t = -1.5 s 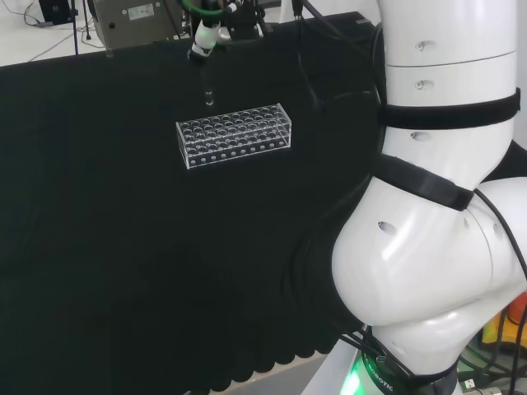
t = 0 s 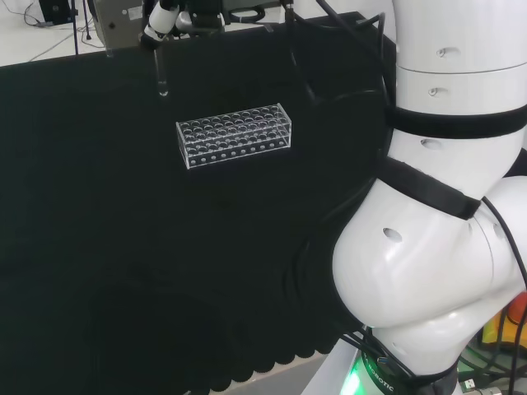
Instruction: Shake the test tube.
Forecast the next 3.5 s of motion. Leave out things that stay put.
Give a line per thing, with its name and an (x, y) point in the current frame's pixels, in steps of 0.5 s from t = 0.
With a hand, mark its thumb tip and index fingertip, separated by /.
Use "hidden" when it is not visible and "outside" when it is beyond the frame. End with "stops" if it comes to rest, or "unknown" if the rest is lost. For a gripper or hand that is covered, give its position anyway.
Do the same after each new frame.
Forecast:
clear test tube: (160, 69) (198, 64) (236, 59) (274, 54) (230, 58) (188, 56) (176, 58) (196, 63)
five-fingered robot hand: (149, 44)/(160, 39) (186, 39)/(197, 35) (223, 35)/(234, 30) (260, 30)/(272, 26) (218, 34)/(229, 29) (177, 31)/(187, 27) (164, 32)/(175, 28) (184, 38)/(195, 33)

